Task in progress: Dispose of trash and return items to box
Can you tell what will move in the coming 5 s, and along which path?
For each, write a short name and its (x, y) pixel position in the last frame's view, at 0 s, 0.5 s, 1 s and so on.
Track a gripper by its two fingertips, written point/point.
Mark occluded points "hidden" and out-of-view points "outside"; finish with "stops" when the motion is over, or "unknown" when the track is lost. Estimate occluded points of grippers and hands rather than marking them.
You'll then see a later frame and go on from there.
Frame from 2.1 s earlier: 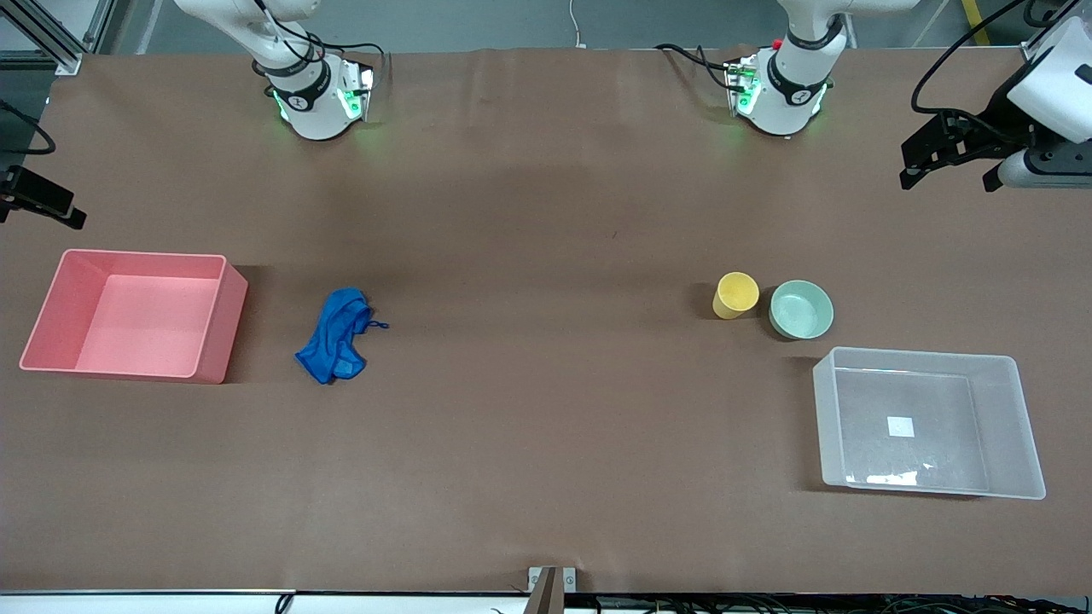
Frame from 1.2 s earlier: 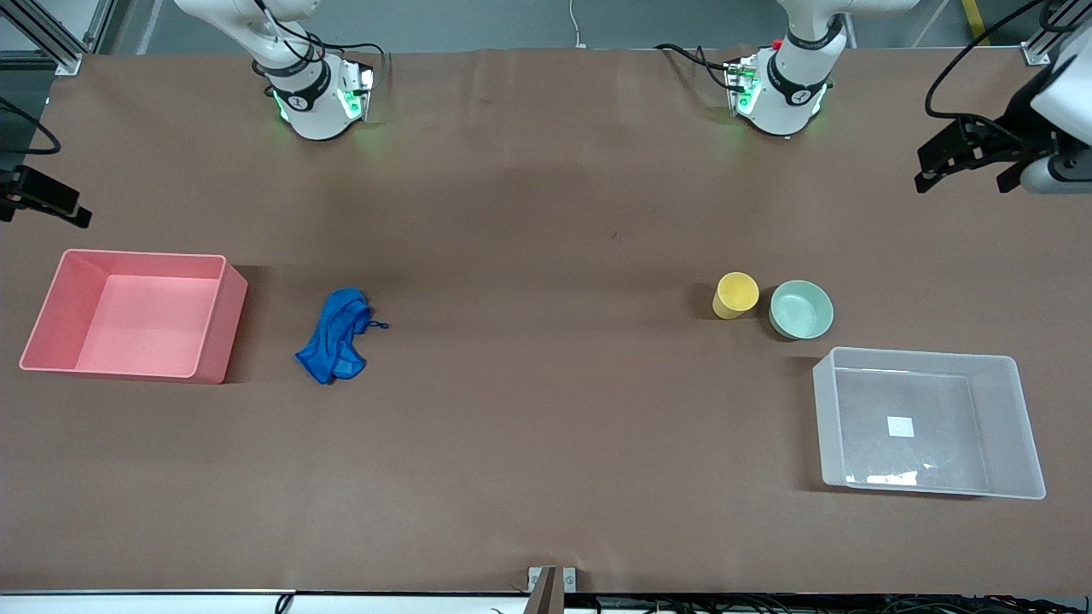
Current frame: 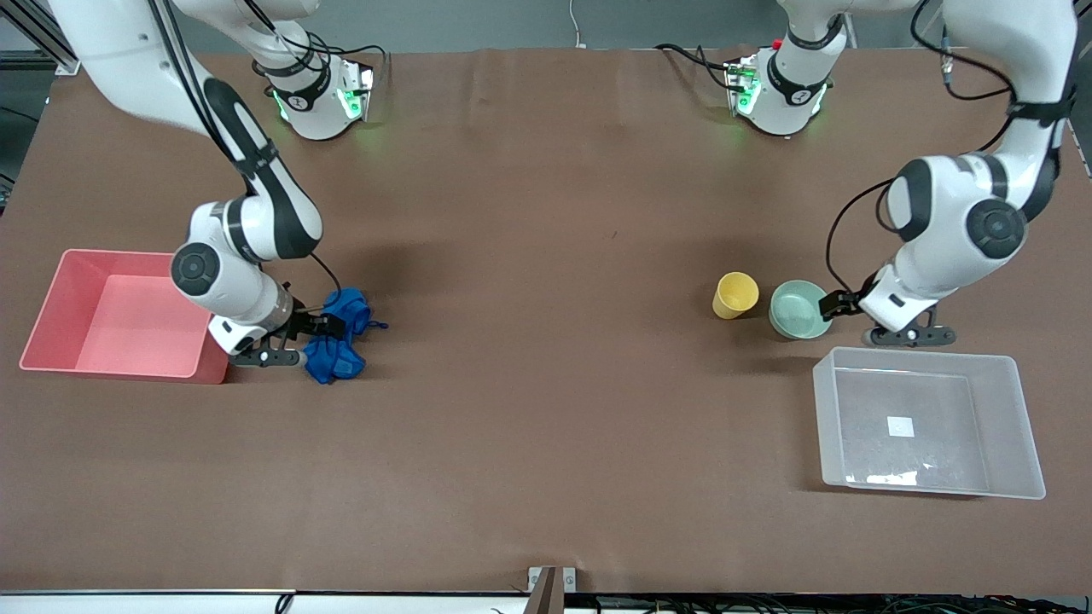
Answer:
blue cloth: (338, 336) (338, 336) (335, 331) (231, 320) (176, 312) (134, 305) (154, 307) (172, 309) stops
green bowl: (800, 309) (800, 309) (800, 309) (807, 301) (863, 347) (912, 391) (891, 397) (872, 402) stops
robot's left gripper: (826, 317)/(873, 316) (809, 319)/(851, 318) (813, 315)/(828, 315) (832, 304)/(834, 304) (922, 335)/(924, 335) (943, 402)/(945, 402) (920, 418)/(922, 418) (896, 404)/(899, 404) (903, 411)/(936, 414) (906, 354)/(964, 362) (789, 293)/(842, 298)
robot's right gripper: (295, 336)/(338, 335) (310, 339)/(343, 339) (319, 335)/(326, 336) (214, 324)/(223, 324) (83, 311)/(93, 311) (124, 307)/(132, 307) (128, 305)/(157, 303) (80, 309)/(132, 310) (39, 264)/(103, 265) outside/(69, 199) (4, 203)/(76, 209)

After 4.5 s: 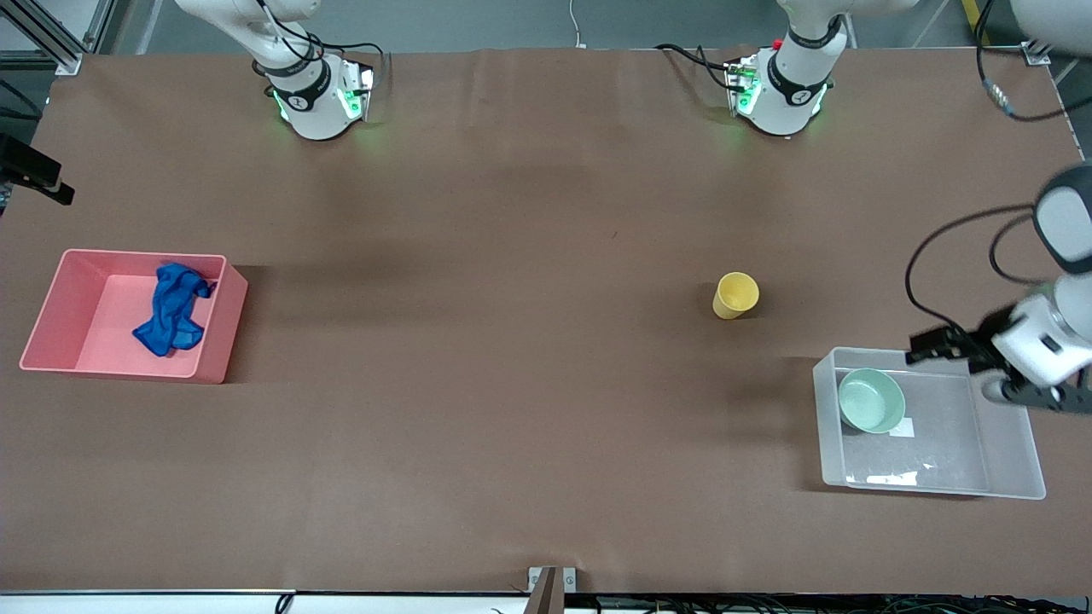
yellow cup: (735, 295) (735, 296) (734, 296) (753, 306) (808, 332) (864, 357) (888, 374) (883, 381) (878, 388) stops
robot's left gripper: (909, 359)/(966, 367) (794, 294)/(847, 299) (736, 297)/(781, 303) (739, 300)/(753, 303) (759, 307)/(761, 307) (868, 348)/(871, 348) (919, 397)/(921, 397) (892, 397)/(896, 397) (897, 404)/(927, 409) (955, 330)/(1024, 337) (955, 219)/(1030, 223)

